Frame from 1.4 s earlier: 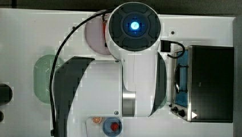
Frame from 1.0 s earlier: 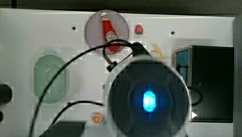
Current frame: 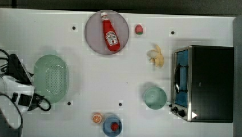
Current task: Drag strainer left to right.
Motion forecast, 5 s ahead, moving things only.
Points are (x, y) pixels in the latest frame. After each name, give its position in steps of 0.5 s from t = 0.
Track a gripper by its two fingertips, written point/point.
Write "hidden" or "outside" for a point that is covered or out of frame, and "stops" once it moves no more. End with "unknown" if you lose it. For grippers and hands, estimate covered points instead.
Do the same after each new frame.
green oval strainer: (51, 79) (51, 79) (51, 79) (52, 79) (53, 78) (64, 77) (81, 78) (99, 76) (112, 81) (120, 80) (127, 80)
gripper: (37, 97)/(26, 76) (39, 94)/(36, 74) (52, 95)/(52, 79) (60, 89)/(61, 74) (66, 88)/(67, 73) (72, 87)/(73, 73) (91, 87)/(93, 72) (110, 85)/(110, 70) (121, 90)/(120, 75) (132, 86)/(131, 72) (139, 86)/(137, 71)

